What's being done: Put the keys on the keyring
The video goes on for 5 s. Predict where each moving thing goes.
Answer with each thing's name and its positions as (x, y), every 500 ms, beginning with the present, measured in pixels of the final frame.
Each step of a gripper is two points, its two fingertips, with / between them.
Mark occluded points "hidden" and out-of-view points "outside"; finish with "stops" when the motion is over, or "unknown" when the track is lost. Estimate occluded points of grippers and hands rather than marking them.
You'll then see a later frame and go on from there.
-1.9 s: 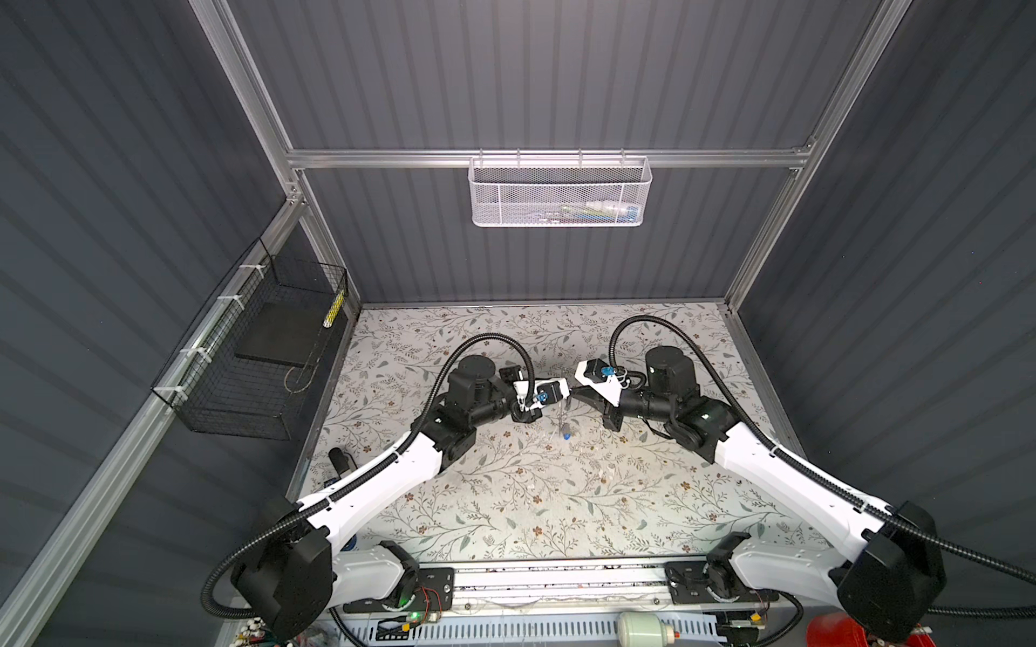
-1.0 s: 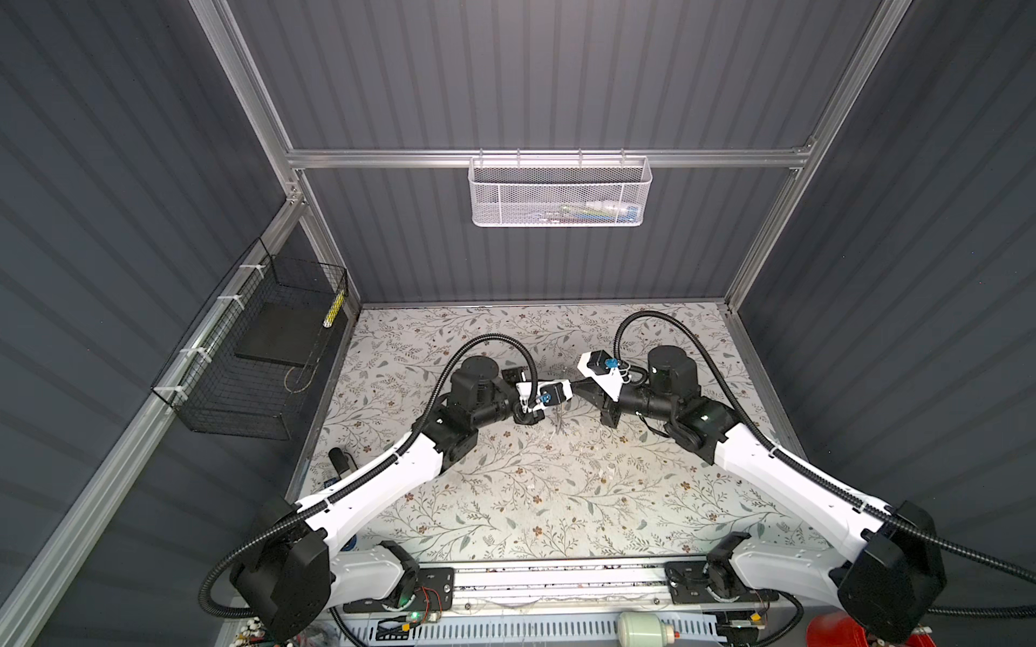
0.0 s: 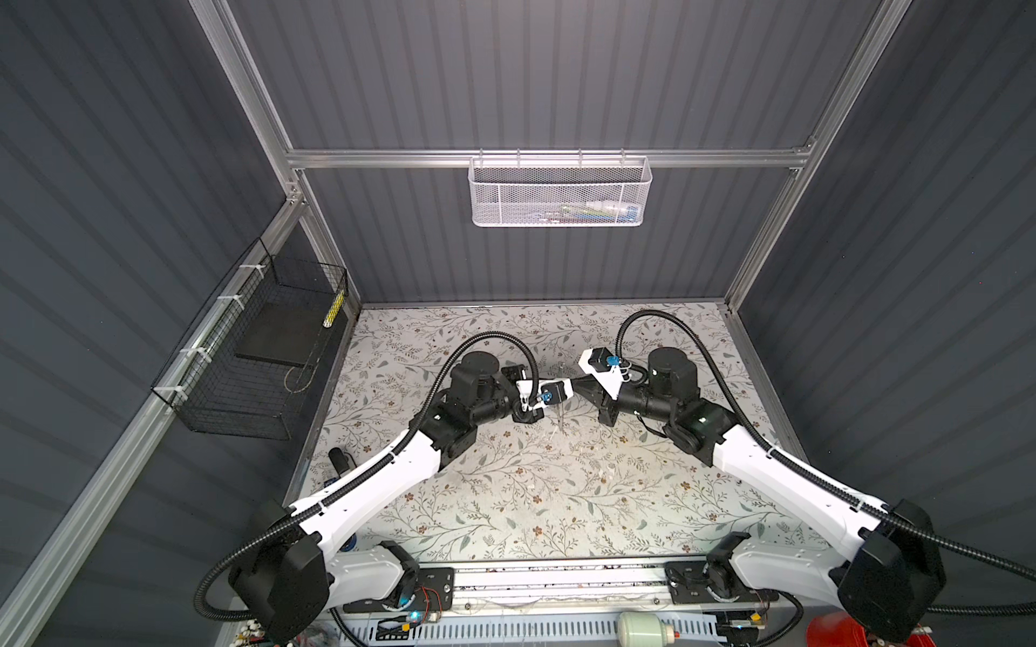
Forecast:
large flat metal keyring: (560, 409) (561, 408) (562, 409) (565, 411) (571, 408) (576, 397) (575, 399) (573, 403) (577, 404) stops
robot's right gripper: (569, 383)/(569, 383) (569, 383)/(569, 383) (573, 383)/(573, 383) (576, 387)/(576, 386) (578, 384)/(578, 384) (590, 387)/(595, 372) (593, 373)/(597, 356) (585, 380)/(587, 368) (586, 381)/(587, 373) (585, 380)/(585, 378) (586, 385)/(586, 385)

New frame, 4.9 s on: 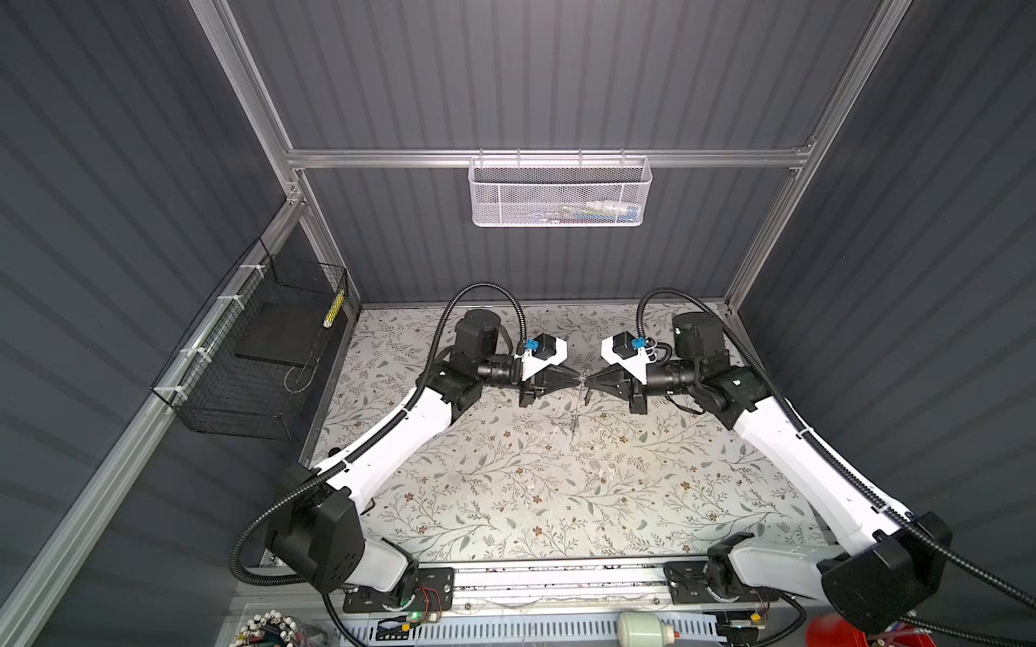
large flat metal keyring: (578, 408) (581, 419) (582, 420) (580, 419) (583, 419) (589, 417) (591, 405) (594, 397) stops
key with blue tag: (573, 429) (573, 451) (578, 442) (573, 436) (579, 440) (587, 440) (589, 430) (590, 420) stops
key with dark head: (588, 396) (591, 408) (591, 409) (592, 409) (594, 407) (600, 405) (601, 388) (603, 377) stops
robot's left gripper: (579, 376)/(579, 382) (586, 365)/(586, 379) (588, 383)/(587, 395) (587, 390)/(587, 395) (587, 389)/(587, 390) (591, 392)/(591, 392) (596, 377)/(596, 377) stops
robot's right gripper: (586, 383)/(586, 382) (588, 394)/(588, 394) (589, 394)/(590, 394) (589, 394)/(589, 394) (590, 393)/(590, 392) (600, 396)/(605, 382) (606, 397)/(615, 379) (604, 384)/(616, 369) (596, 379)/(608, 368) (603, 374)/(618, 362) (605, 373)/(611, 367)

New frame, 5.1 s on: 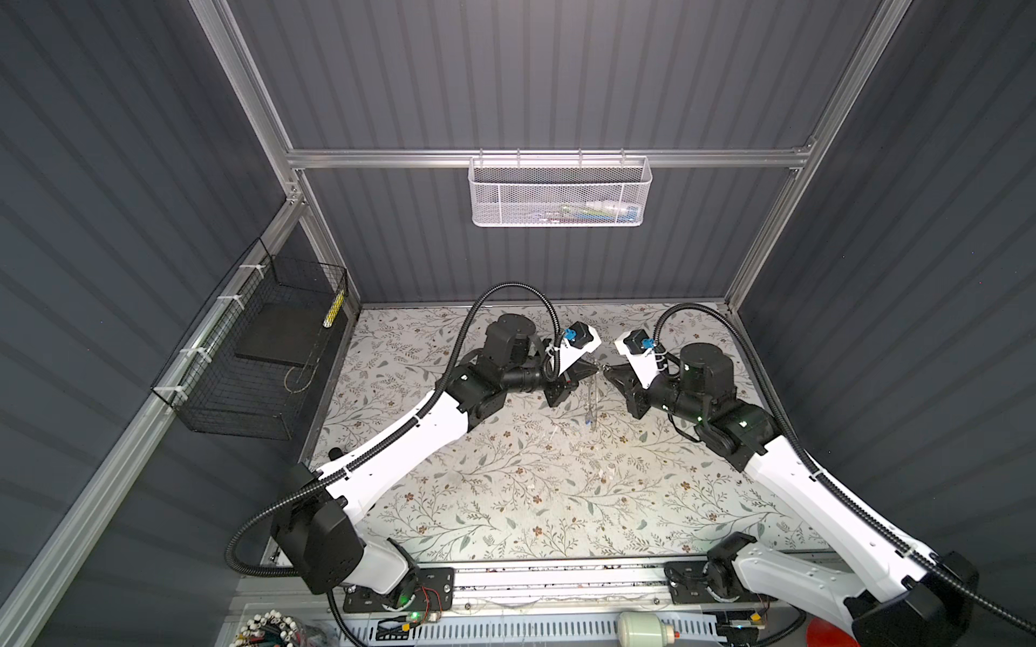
key with blue tag: (589, 419) (576, 415) (566, 417) (557, 407) (588, 401) (588, 419) (592, 412) (595, 419) (576, 418) (564, 418) (565, 421)
key with dark head: (602, 369) (601, 371) (594, 378) (597, 368) (601, 362) (602, 361) (600, 372) (598, 373) (596, 382) (597, 392) (597, 398)
robot's left gripper: (597, 370)/(597, 370) (595, 363)/(595, 363) (594, 362)/(595, 363) (595, 358)/(595, 358) (586, 349)/(586, 349) (589, 357)/(589, 358) (589, 361)/(589, 362) (590, 363)/(590, 363) (589, 362)/(590, 363) (579, 343)/(581, 353) (594, 370)/(595, 378)
robot's right gripper: (606, 372)/(608, 369) (602, 373)/(603, 372) (588, 380)/(588, 379) (585, 373)/(586, 372) (612, 379)/(621, 363) (605, 367)/(608, 357) (600, 363)/(602, 357) (597, 366)/(598, 359) (594, 366)/(594, 365) (600, 380)/(600, 380) (599, 384)/(599, 384)

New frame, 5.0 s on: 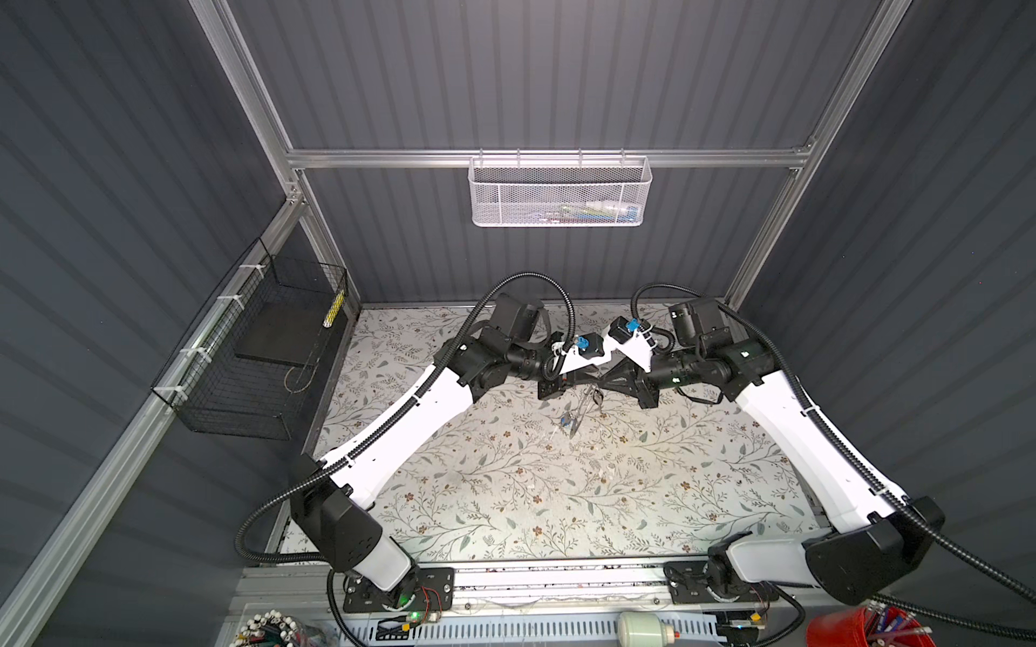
large flat metal keyring: (581, 409) (586, 409) (591, 409) (589, 409) (587, 401) (589, 393) (594, 389) (595, 384) stops
key with blue tag: (565, 421) (578, 425) (591, 429) (591, 427) (587, 425) (581, 420) (584, 417) (584, 412) (575, 404) stops
key with dark head: (597, 398) (598, 398) (599, 398) (600, 399) (599, 388) (599, 374) (601, 364) (602, 355) (599, 353) (599, 354) (599, 361)
robot's left gripper: (594, 370)/(595, 378) (594, 370)/(594, 378) (592, 375)/(593, 382) (592, 379)/(592, 380) (591, 378)/(591, 378) (593, 360)/(593, 360) (596, 353)/(596, 353) stops
robot's right gripper: (599, 384)/(599, 384) (599, 385)/(599, 384) (596, 382)/(596, 382) (595, 383)/(595, 383) (606, 390)/(612, 374) (608, 384)/(616, 368) (603, 371)/(610, 358) (600, 359)/(601, 358) (593, 360)/(594, 359) (587, 356)/(588, 355) (595, 373)/(602, 357)

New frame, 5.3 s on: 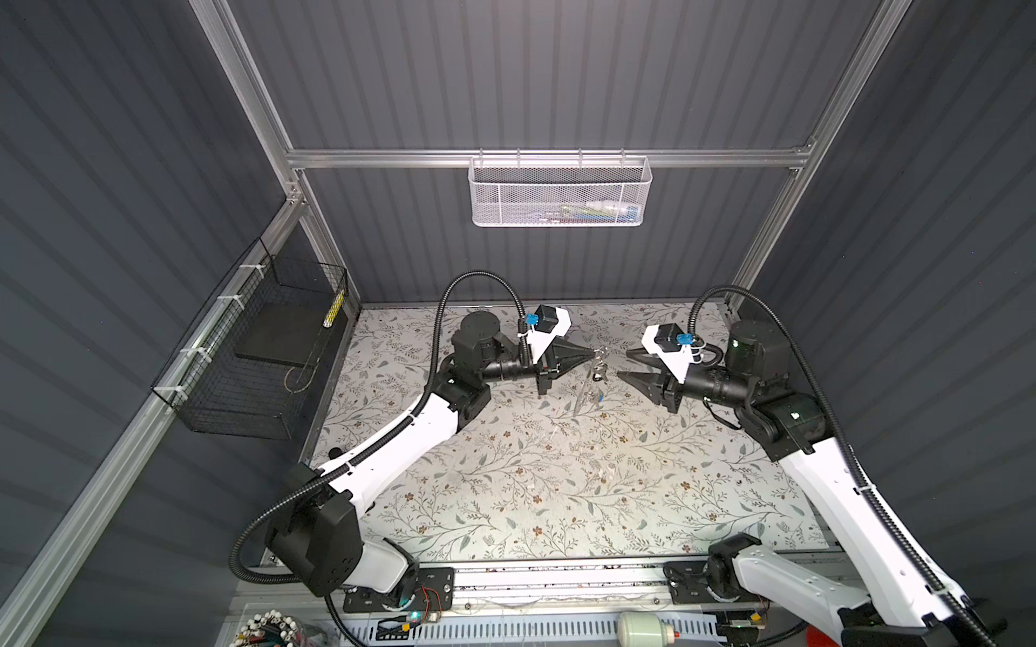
large flat metal keyring: (588, 383) (599, 391) (594, 393) (594, 392) (598, 394) (602, 403) (601, 409) stops
key with blue tag: (576, 408) (596, 417) (576, 412) (587, 415) (596, 418) (591, 421) stops
key with dark head: (599, 372) (604, 369) (602, 369) (603, 373) (606, 380) (613, 391) (615, 398) stops
robot's left gripper: (593, 353)/(593, 353) (597, 357)/(597, 357) (599, 359)/(599, 360) (599, 360)/(599, 360) (597, 350)/(599, 362) (595, 345)/(597, 359) (605, 364)/(606, 376) (607, 364)/(608, 376) (606, 369)/(606, 382) (605, 373)/(605, 381) (602, 379)/(602, 385)
robot's right gripper: (618, 373)/(626, 355) (609, 367)/(612, 357) (605, 363)/(607, 355) (605, 363)/(605, 359) (605, 365)/(605, 364) (611, 371)/(611, 371) (611, 382)/(612, 382) stops

